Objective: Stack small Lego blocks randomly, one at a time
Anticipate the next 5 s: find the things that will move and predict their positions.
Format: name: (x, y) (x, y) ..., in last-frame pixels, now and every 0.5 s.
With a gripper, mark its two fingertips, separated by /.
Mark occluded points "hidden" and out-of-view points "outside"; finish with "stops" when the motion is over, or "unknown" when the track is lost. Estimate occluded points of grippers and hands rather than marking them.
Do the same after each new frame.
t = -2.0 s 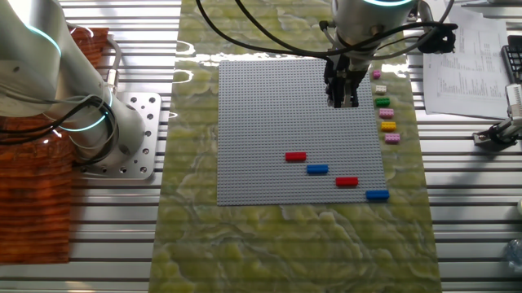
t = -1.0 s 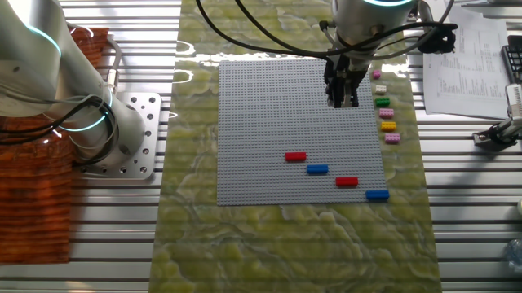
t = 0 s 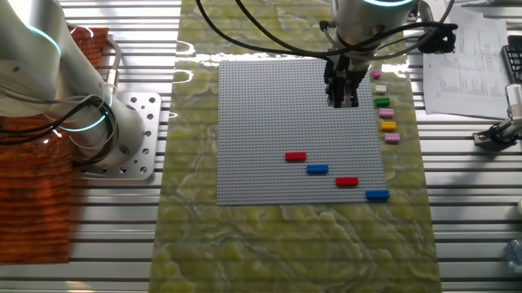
gripper: (332, 101)/(332, 101) (332, 101)/(332, 101) (334, 106)/(334, 106) (343, 114)/(343, 114) (353, 119)/(353, 119) (374, 121)/(374, 121) (378, 120)/(378, 120) (379, 120)/(379, 120) (380, 127)/(380, 127) (388, 131)/(388, 134) (396, 129)/(397, 137)

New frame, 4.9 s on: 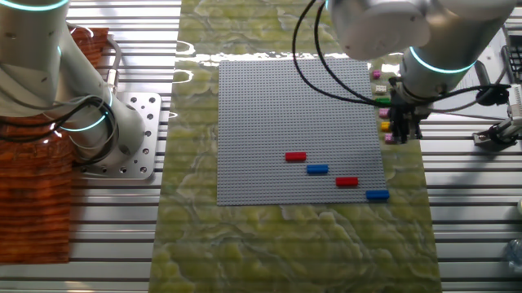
pink Lego brick: (392, 139) (392, 139) (392, 139) (392, 139) (392, 139) (392, 139) (392, 139) (393, 139) (391, 137) (377, 130) (360, 133)
gripper: (395, 128)/(396, 136) (394, 131)/(396, 139) (393, 129)/(396, 143) (392, 132)/(394, 142) (392, 134)/(393, 141) (392, 134)/(394, 142) (392, 135)/(393, 142) (392, 136)/(393, 140) (394, 129)/(395, 134) (367, 126)/(368, 131) (339, 131)/(340, 136)

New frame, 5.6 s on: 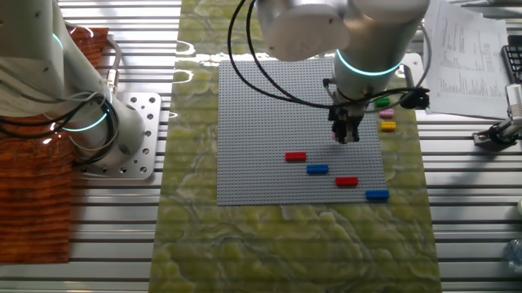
pink Lego brick: (339, 137) (338, 136) (338, 137) (325, 139) (316, 142) stops
gripper: (339, 132)/(340, 137) (339, 131)/(340, 136) (338, 131)/(339, 136) (321, 135)/(322, 140) (316, 136)/(316, 141) stops

